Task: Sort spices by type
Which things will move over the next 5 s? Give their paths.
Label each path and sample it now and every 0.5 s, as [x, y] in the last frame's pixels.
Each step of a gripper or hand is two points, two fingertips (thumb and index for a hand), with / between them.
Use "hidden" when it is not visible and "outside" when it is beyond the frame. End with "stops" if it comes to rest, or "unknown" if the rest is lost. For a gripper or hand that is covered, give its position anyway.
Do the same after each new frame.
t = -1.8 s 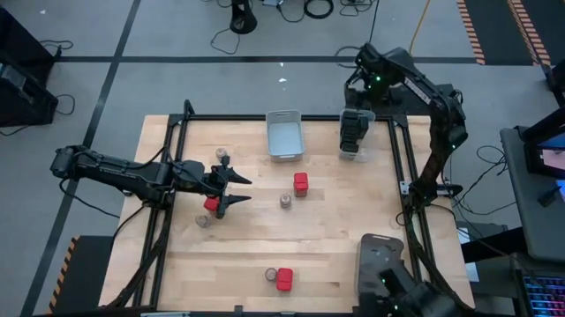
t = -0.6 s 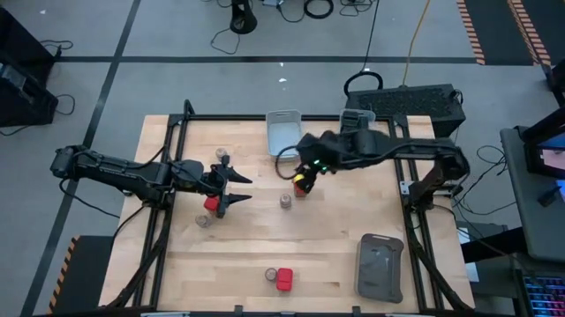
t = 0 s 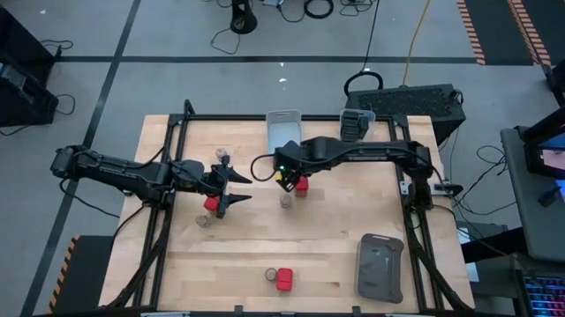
red-capped spice jar: [301, 185] [301, 185] [301, 185] [301, 185] [301, 185] [301, 185] [301, 185] [301, 185] [301, 185] [302, 185] [298, 168]
robot's right gripper: [291, 172]/[301, 163] [290, 169]/[300, 160] [282, 167]/[290, 157] [289, 170]/[302, 163] [289, 170]/[308, 162] [292, 174]/[311, 167] [291, 177]/[310, 170] [292, 182]/[310, 176] [293, 184]/[307, 179] [295, 183]/[305, 179] [289, 168]/[300, 163]

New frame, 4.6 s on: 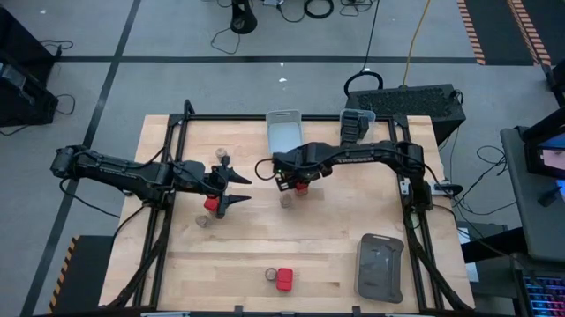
red-capped spice jar: [302, 185] [297, 164] [292, 143] [287, 122] [289, 122] [290, 123] [290, 126] stops
hand on the right: outside outside outside [305, 312]/[311, 295] [302, 305]/[305, 290] [301, 304]/[304, 288] [303, 299]/[307, 283] [301, 298]/[304, 281] [300, 299]/[301, 278] [300, 304]/[301, 287] [299, 312]/[299, 297]
robot's right gripper: [294, 182]/[305, 178] [287, 163]/[297, 157] [288, 129]/[293, 118] [285, 120]/[287, 109] [287, 123]/[286, 112] [288, 124]/[286, 112] [291, 128]/[288, 117] [290, 128]/[288, 116] [290, 129]/[287, 115] [290, 131]/[288, 118] [284, 130]/[284, 129]

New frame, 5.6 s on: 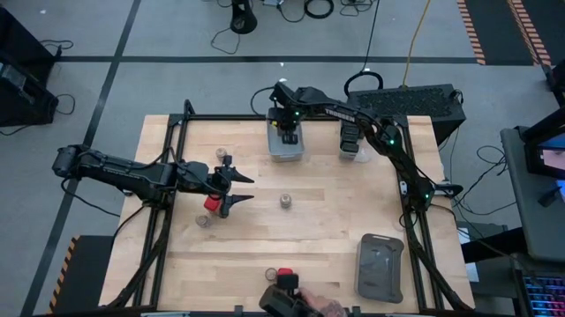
hand on the right: [297, 305]/[299, 289] [305, 300]/[309, 284] [305, 304]/[308, 289] [311, 307]/[314, 292] [314, 309]/[318, 295] [317, 308]/[322, 293] [319, 307]/[323, 293] outside outside outside outside
robot's right gripper: [282, 127]/[282, 127] [290, 123]/[290, 123] [291, 125]/[291, 125] [294, 127]/[294, 127] [297, 132]/[297, 132] [298, 129]/[298, 129] [300, 130]/[300, 130] [305, 130]/[305, 130] [304, 134]/[304, 134] [312, 132]/[312, 132] [322, 137]/[322, 137]

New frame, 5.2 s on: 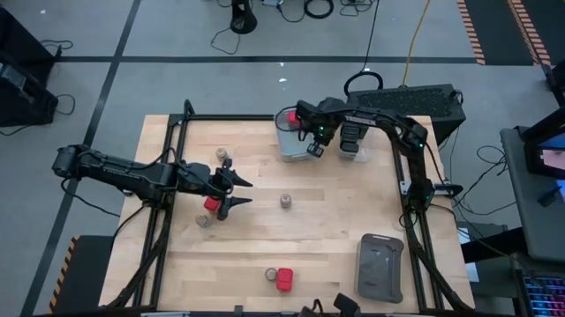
robot's left gripper: [253, 186]/[252, 200] [253, 186]/[253, 200] [253, 186]/[253, 200] [253, 186]/[253, 200] [253, 186]/[253, 200] [255, 184]/[254, 199] [255, 184]/[254, 198] [255, 183]/[255, 197] [254, 179]/[255, 193] [247, 197]/[246, 210] [207, 183]/[215, 191]
robot's right gripper: [324, 141]/[324, 141] [315, 148]/[315, 148] [313, 149]/[313, 149] [318, 149]/[318, 149] [324, 195]/[324, 195] [288, 241]/[288, 240] [273, 241]/[271, 234] [275, 243]/[270, 235] [290, 272]/[277, 265] [298, 284]/[285, 275] [289, 260]/[278, 250]

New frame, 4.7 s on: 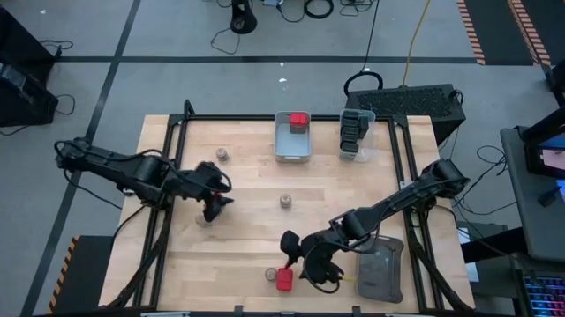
robot's left gripper: [231, 189]/[234, 201] [207, 179]/[216, 187] [209, 188]/[218, 196] [211, 186]/[219, 195] [211, 183]/[220, 193] [211, 184]/[221, 193] [208, 188]/[222, 200] [202, 192]/[217, 204] [208, 193]/[222, 206] [212, 195]/[223, 207] [216, 197]/[223, 208]
robot's right gripper: [298, 278]/[286, 269] [287, 253]/[277, 242] [291, 243]/[283, 230] [291, 241]/[283, 228] [291, 241]/[283, 228] [292, 241]/[284, 228] [292, 241]/[284, 228] [292, 241]/[284, 228] [292, 241]/[284, 228] [292, 240]/[284, 228] [290, 235]/[282, 222]

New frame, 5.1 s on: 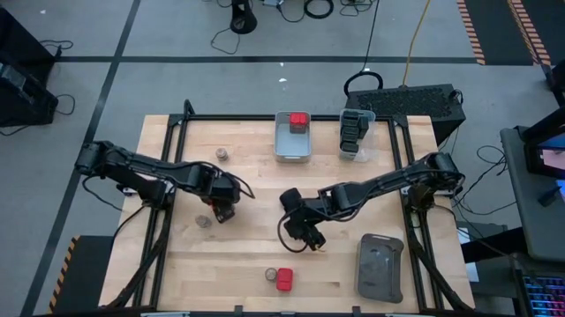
red-capped spice jar: [225, 204] [250, 170] [267, 153] [292, 138] stops
hand on the left: outside outside outside outside [281, 315]/[282, 306] [281, 313]/[281, 299] [282, 312]/[281, 298] [282, 312]/[280, 299] [280, 314]/[278, 303] [276, 315]/[277, 307] [271, 315]/[270, 306]
robot's left gripper: [219, 196]/[225, 207] [243, 163]/[247, 175] [261, 146]/[264, 158] [287, 129]/[288, 142] [295, 129]/[295, 142] [295, 127]/[295, 139] [295, 129]/[296, 140] [295, 128]/[295, 140] [296, 127]/[296, 143] [292, 124]/[292, 140] [283, 128]/[282, 141]
robot's right gripper: [290, 234]/[282, 221] [289, 207]/[286, 194] [297, 171]/[300, 157] [308, 165]/[313, 152] [311, 156]/[317, 144] stops

